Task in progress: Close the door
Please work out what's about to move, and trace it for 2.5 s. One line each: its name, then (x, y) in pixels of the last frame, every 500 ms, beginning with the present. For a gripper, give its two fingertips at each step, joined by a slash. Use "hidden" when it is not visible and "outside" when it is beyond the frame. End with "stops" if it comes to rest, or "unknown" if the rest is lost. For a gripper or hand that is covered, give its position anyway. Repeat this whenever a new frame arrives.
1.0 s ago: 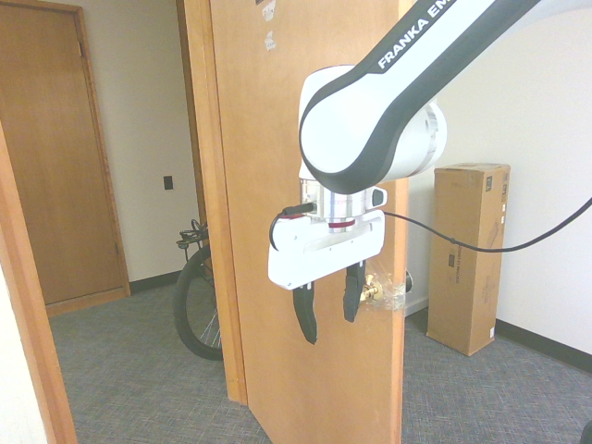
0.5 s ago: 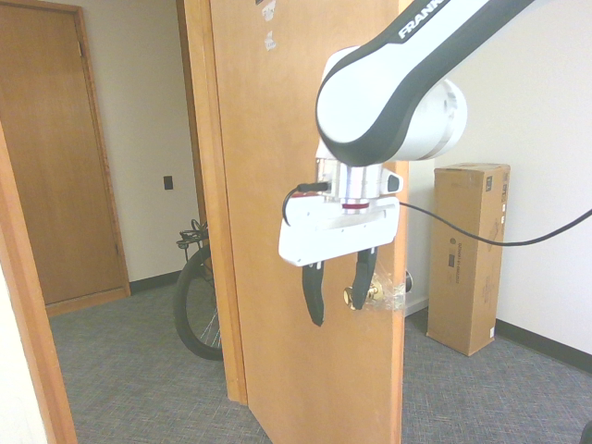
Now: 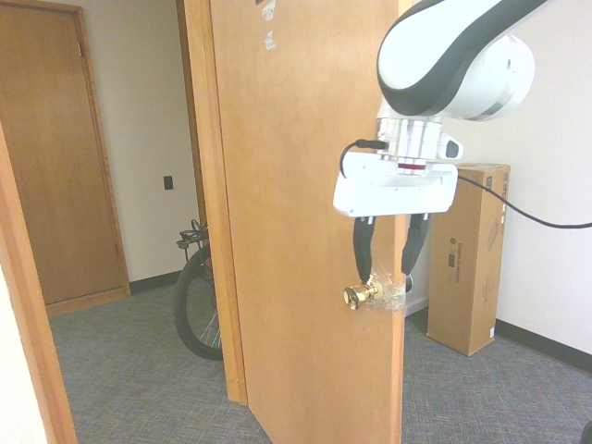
wooden door with brass knob: (313, 220) (313, 220) (313, 220) (313, 220) (305, 220) (294, 220)
robot gripper: (364, 283)/(406, 275) (418, 249)/(458, 249) (452, 242)/(490, 243) (443, 236)/(480, 242) (383, 228)/(414, 241) (340, 226)/(368, 242)

